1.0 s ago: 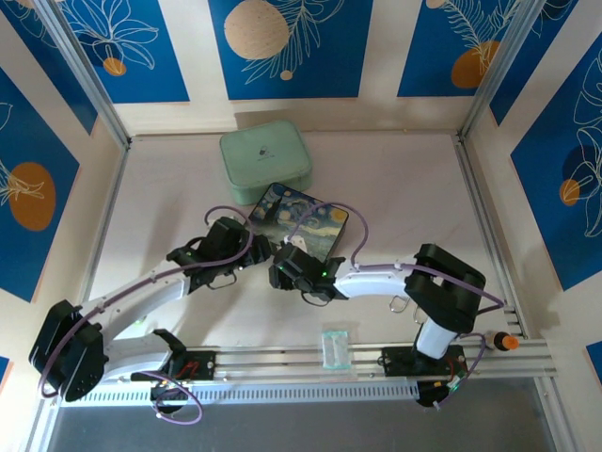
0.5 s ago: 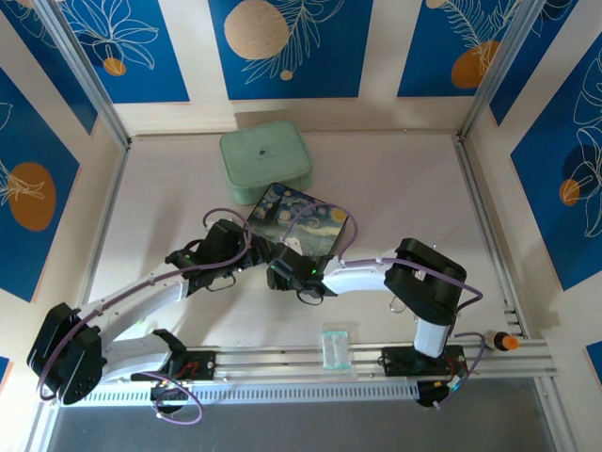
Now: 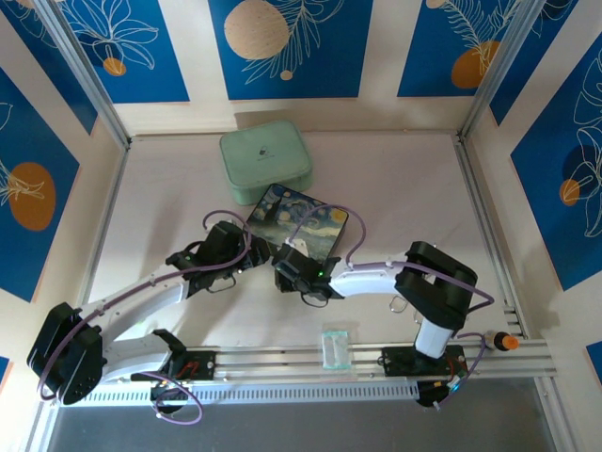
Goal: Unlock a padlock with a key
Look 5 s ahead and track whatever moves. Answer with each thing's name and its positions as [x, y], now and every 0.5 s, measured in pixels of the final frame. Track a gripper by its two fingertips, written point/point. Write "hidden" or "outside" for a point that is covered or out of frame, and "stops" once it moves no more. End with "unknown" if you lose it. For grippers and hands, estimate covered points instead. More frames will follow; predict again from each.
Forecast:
Starry Night tin box: [297, 226] [303, 234] [316, 233] [320, 232] [323, 229] [322, 226] [321, 222] [319, 219] [313, 217] [307, 216] [301, 216]
brass padlock with key: hidden [297, 280] [313, 277] [320, 277] [325, 275] [331, 273] [334, 269] [336, 266] [336, 264] [340, 266] [344, 268]
left gripper: [272, 254]/[251, 237] [269, 256]/[252, 240] [297, 263]/[275, 246] [308, 263]/[284, 244] [304, 264]/[284, 244] [311, 265]/[284, 245] [314, 265]/[286, 245] [315, 265]/[286, 245] [314, 264]/[285, 245] [315, 261]/[278, 240] [316, 257]/[272, 235]
right gripper: [277, 279]/[279, 271] [299, 290]/[302, 282] [314, 287]/[317, 280] [320, 287]/[323, 279] [326, 284]/[329, 276] [329, 281]/[332, 273] [331, 277]/[335, 269] [333, 273]/[337, 266] [335, 269]/[339, 263] [340, 271]/[343, 264] [344, 272]/[347, 265]

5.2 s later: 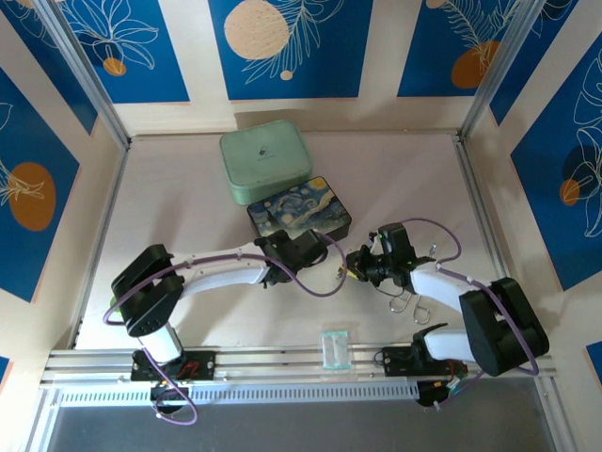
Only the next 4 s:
Starry Night tin box: [299, 216] [299, 216] [297, 215] [291, 213] stops
left gripper: [316, 256]/[269, 233] [315, 256]/[268, 232] [305, 254]/[262, 230] [282, 251]/[249, 226] [259, 247]/[233, 223] [238, 238]/[203, 225] [216, 229]/[173, 227] [206, 223]/[158, 226] [214, 219]/[165, 222]
right gripper: [346, 273]/[349, 266] [349, 278]/[352, 270] [351, 280]/[355, 271] [353, 280]/[357, 265] [357, 275]/[364, 257] [370, 253]/[386, 237] [383, 230]/[407, 216] [387, 216]/[417, 203] [378, 215]/[410, 201]

